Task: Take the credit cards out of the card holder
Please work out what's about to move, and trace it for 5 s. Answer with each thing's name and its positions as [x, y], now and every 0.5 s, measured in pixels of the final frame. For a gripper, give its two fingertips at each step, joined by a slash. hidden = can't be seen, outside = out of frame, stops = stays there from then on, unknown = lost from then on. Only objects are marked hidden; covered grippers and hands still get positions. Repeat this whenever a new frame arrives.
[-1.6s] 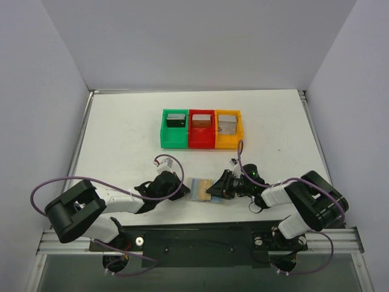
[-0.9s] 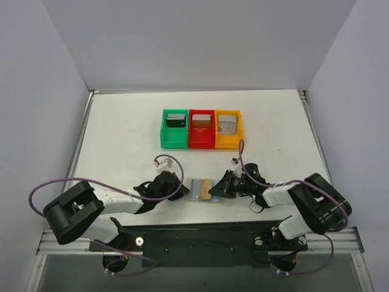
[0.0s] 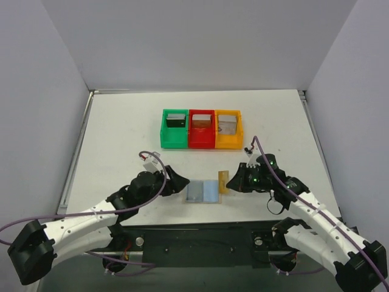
gold credit card: [224, 182] [219, 187] [214, 191] [208, 197] [204, 201] [203, 199] [201, 196] [201, 195] [200, 194] [199, 192] [198, 190]
robot's left gripper: [177, 182]/[188, 180] [172, 169]/[180, 168] [186, 173]/[191, 179] [189, 182]/[190, 191] [195, 197]/[195, 200] [195, 198]/[195, 198] [193, 195]/[193, 195] [193, 195]/[193, 195] [192, 194]/[192, 194] [191, 191]/[191, 191] [191, 189]/[191, 189]
robot's right gripper: [227, 185]/[228, 185] [226, 181]/[227, 180] [219, 193]/[220, 192] [213, 199]/[213, 198] [209, 201]/[209, 200] [208, 202]/[208, 199] [202, 194]/[204, 189] [200, 188]/[202, 184] [201, 190]/[203, 186] [206, 185]/[209, 180] [208, 187]/[210, 183]

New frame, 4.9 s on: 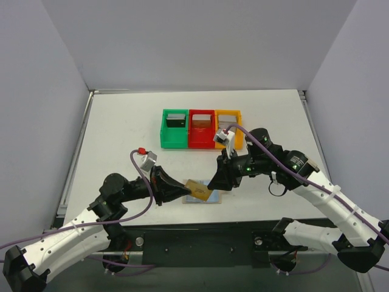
gold credit card: [198, 190] [198, 189] [199, 189] [206, 154] [224, 130] [225, 137] [205, 125] [199, 125] stops
robot's left gripper: [191, 189]/[191, 189] [191, 188]/[191, 188] [185, 174]/[190, 184] [140, 163]/[148, 160] [141, 158]/[150, 153] [145, 157]/[151, 153] [143, 164]/[147, 160] [138, 167]/[144, 164] [140, 168]/[145, 165] [141, 170]/[148, 167] [141, 170]/[148, 167]
robot's right gripper: [208, 186]/[210, 183] [209, 188]/[209, 186] [208, 189]/[209, 188] [213, 157]/[214, 156] [227, 135]/[228, 134] [228, 141]/[230, 140] [209, 125]/[210, 124] [205, 126]/[205, 125] [211, 124]/[211, 123] [209, 127]/[209, 126] [207, 123]/[207, 122]

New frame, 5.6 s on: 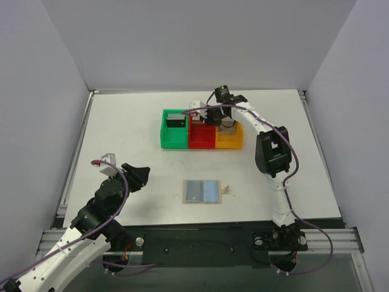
robot's left gripper: [142, 170]/[148, 167] [142, 171]/[149, 168] [142, 171]/[149, 168] [142, 171]/[149, 168] [142, 171]/[149, 168] [142, 170]/[148, 168] [141, 172]/[155, 167] [152, 182]/[164, 178] [148, 187]/[162, 180] [154, 192]/[167, 187] [159, 195]/[169, 192]
robot's right gripper: [206, 125]/[206, 124] [206, 124]/[206, 123] [206, 124]/[206, 122] [207, 123]/[208, 119] [207, 118]/[208, 113] [202, 103]/[205, 97] [188, 116]/[205, 101] [195, 165]/[217, 154] [208, 181]/[231, 177] [199, 189]/[218, 181] [191, 194]/[200, 190]

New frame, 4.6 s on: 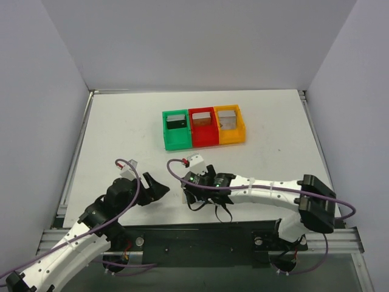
robot's left gripper: [156, 193]/[168, 188] [159, 196]/[169, 193] [159, 194]/[168, 191] [159, 195]/[168, 191] [159, 195]/[168, 191] [159, 196]/[168, 192] [162, 197]/[171, 193] [175, 196]/[180, 194] [184, 192]/[184, 192] stops
robot's right gripper: [194, 193]/[210, 185] [188, 194]/[197, 190] [187, 196]/[195, 193] [188, 195]/[197, 192] [190, 196]/[198, 193] [191, 198]/[197, 196] [196, 197]/[198, 197] [199, 197]/[201, 197] [194, 198]/[200, 195] [191, 199]/[197, 197] [194, 197]/[196, 196]

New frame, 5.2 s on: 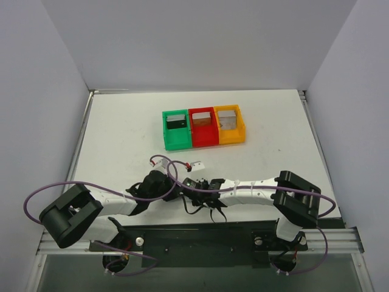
robot's right gripper: [196, 197]/[198, 197] [188, 197]/[197, 194] [194, 196]/[196, 195] [204, 197]/[206, 196] [216, 195]/[218, 195] [198, 189]/[208, 188] [188, 192]/[207, 191] [186, 190]/[198, 189] [189, 191]/[197, 192] stops

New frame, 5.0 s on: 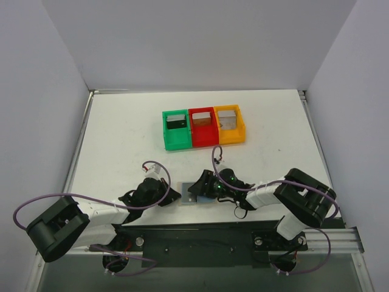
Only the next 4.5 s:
robot's left gripper: [179, 194]/[179, 194] [180, 194]/[180, 194] [182, 193]/[182, 193] [182, 191]/[182, 191] [180, 190]/[180, 190] [184, 189]/[184, 189] [184, 190]/[184, 190] [185, 190]/[185, 190] stops

